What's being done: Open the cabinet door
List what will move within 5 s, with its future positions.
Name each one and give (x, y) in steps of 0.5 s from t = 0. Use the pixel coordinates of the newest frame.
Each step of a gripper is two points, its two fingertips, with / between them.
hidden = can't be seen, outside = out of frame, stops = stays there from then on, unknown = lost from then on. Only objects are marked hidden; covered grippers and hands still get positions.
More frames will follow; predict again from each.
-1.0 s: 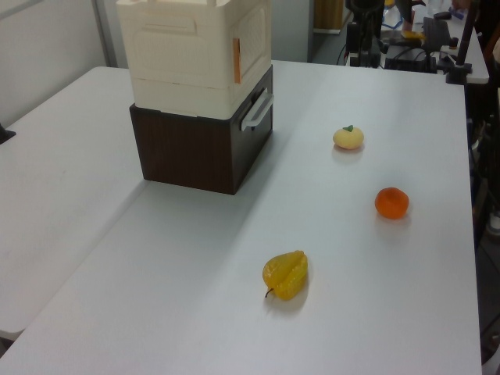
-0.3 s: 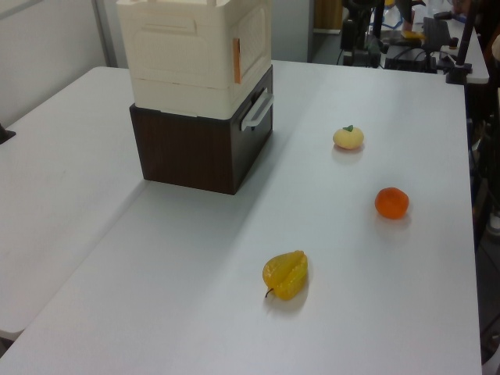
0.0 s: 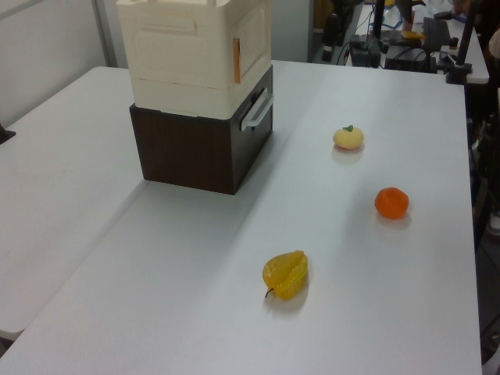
gripper: (335, 47)/(325, 61) (284, 44)/(273, 57) (249, 51)/(238, 65) (239, 51)/(231, 62) (243, 55)/(236, 65) (247, 59)/(241, 68) (245, 57)/(239, 66) (241, 55)/(236, 63) (239, 55)/(235, 60) (243, 67)/(240, 71) (244, 66)/(240, 71)

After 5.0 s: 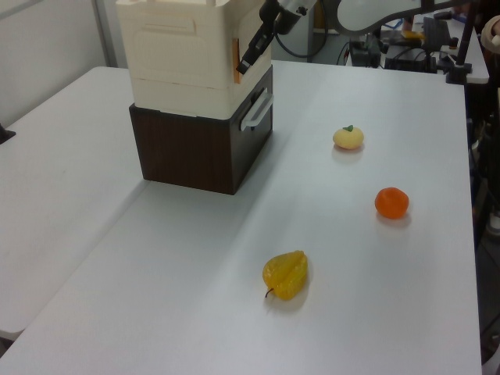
cream cabinet door with copper handle: (250, 44) (250, 44) (250, 44) (253, 44) (259, 45) (265, 45) (268, 45) (271, 44) (273, 44) (289, 42) (306, 37)
gripper: (244, 65)/(240, 72) (239, 60)/(235, 66) (238, 60)/(236, 64) (245, 62)/(243, 65) (259, 70)/(255, 76) (289, 58)/(279, 75) (297, 16)/(286, 31) (267, 10)/(255, 24) (265, 27)/(253, 43) (301, 30)/(290, 46) (330, 42)/(320, 60)

